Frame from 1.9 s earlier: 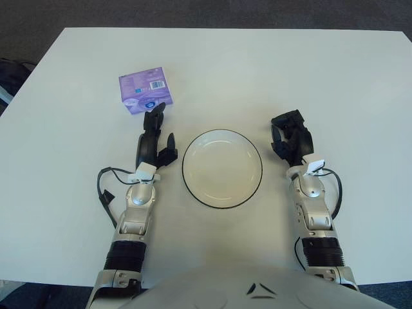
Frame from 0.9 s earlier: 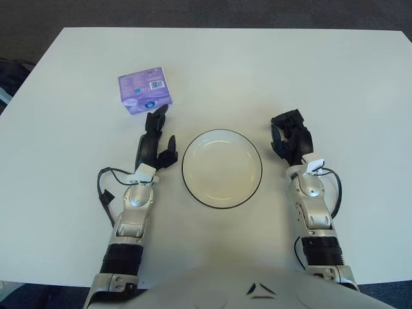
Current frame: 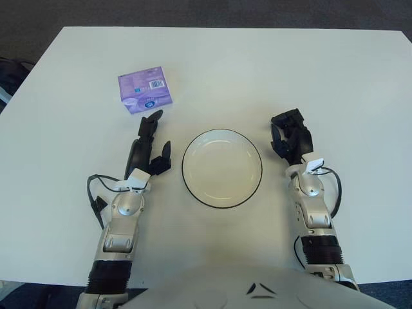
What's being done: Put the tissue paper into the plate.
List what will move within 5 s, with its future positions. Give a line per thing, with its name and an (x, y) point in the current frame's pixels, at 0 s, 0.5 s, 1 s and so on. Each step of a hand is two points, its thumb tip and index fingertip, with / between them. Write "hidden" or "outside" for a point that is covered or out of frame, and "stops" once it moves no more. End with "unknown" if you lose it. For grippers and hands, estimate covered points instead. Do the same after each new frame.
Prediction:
left robot hand: (169, 142)/(162, 111) (152, 129)/(133, 88) (143, 120)/(121, 67) (139, 110)/(117, 48) (139, 96)/(125, 28) (134, 81)/(135, 21) (136, 86)/(143, 36) (139, 88)/(145, 45) (142, 93)/(148, 53) (146, 96)/(152, 58) (147, 96)/(152, 59)
right robot hand: (272, 124)/(272, 119) (272, 123)/(272, 119) (272, 121)/(272, 117) (272, 119)/(272, 115) (270, 116)/(271, 112) stops

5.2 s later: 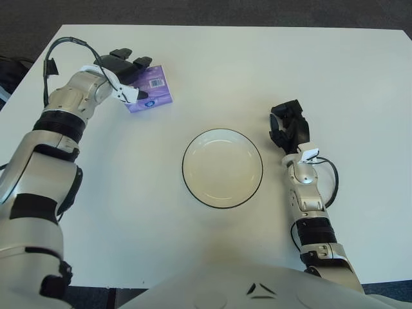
left robot hand: (147, 95)/(151, 60) (149, 94)/(151, 60) (153, 92)/(152, 62) (157, 92)/(154, 63) (158, 93)/(156, 64) (159, 94)/(159, 65) (160, 96)/(161, 66) stops

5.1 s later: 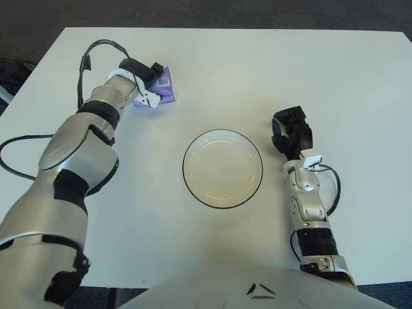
purple tissue pack: (152, 86) (152, 88) (153, 90) (158, 89) (164, 87) (169, 86) (174, 79) (184, 75) (197, 91) (208, 115) (217, 123)
left robot hand: (161, 98)/(163, 68) (162, 98)/(164, 69) (162, 102)/(165, 71) (166, 101)/(169, 70) (171, 100)/(173, 68) (176, 99)/(176, 66) (177, 95)/(183, 60) (181, 92)/(193, 56) (187, 106)/(207, 73) (193, 129)/(220, 99) (200, 137)/(230, 107)

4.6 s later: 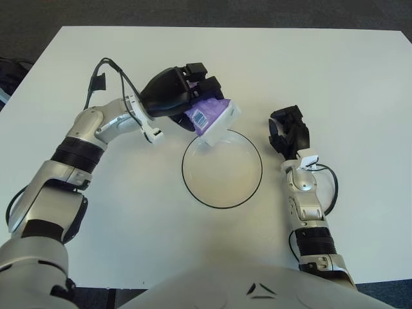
purple tissue pack: (210, 115) (218, 126) (222, 133) (223, 140) (223, 147) (223, 150) (221, 156) (217, 157) stops
white plate with dark rim: (222, 169) (222, 169) (222, 169) (222, 169) (222, 169) (222, 169) (221, 169) (216, 166) stops
left robot hand: (194, 129)/(223, 99) (201, 139)/(232, 109) (203, 148)/(236, 118) (203, 154)/(238, 126) (203, 160)/(239, 133) (203, 163)/(238, 135) (201, 171)/(237, 144) (196, 174)/(243, 140) (194, 173)/(246, 137) (194, 163)/(242, 122) (195, 150)/(236, 104)

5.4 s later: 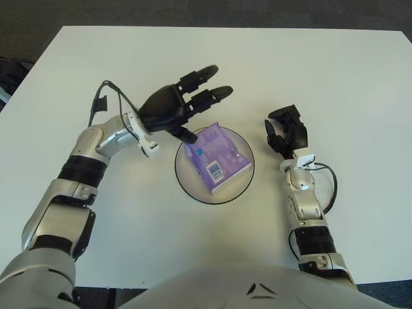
left robot hand: (196, 140)/(232, 89) (193, 131)/(218, 73) (191, 122)/(205, 57) (188, 115)/(193, 45) (187, 115)/(191, 49) (185, 115)/(187, 58) (179, 107)/(172, 61) (175, 103)/(163, 61) (169, 100)/(155, 62) (165, 101)/(156, 69) (164, 106)/(162, 79)

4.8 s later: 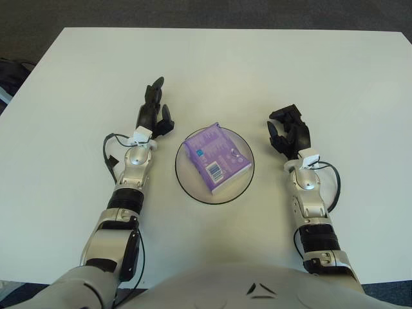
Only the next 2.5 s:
left robot hand: (165, 105)/(162, 77) (163, 108)/(162, 81) (161, 111)/(159, 84) (158, 116)/(155, 86) (157, 122)/(152, 91) (156, 127)/(151, 96)

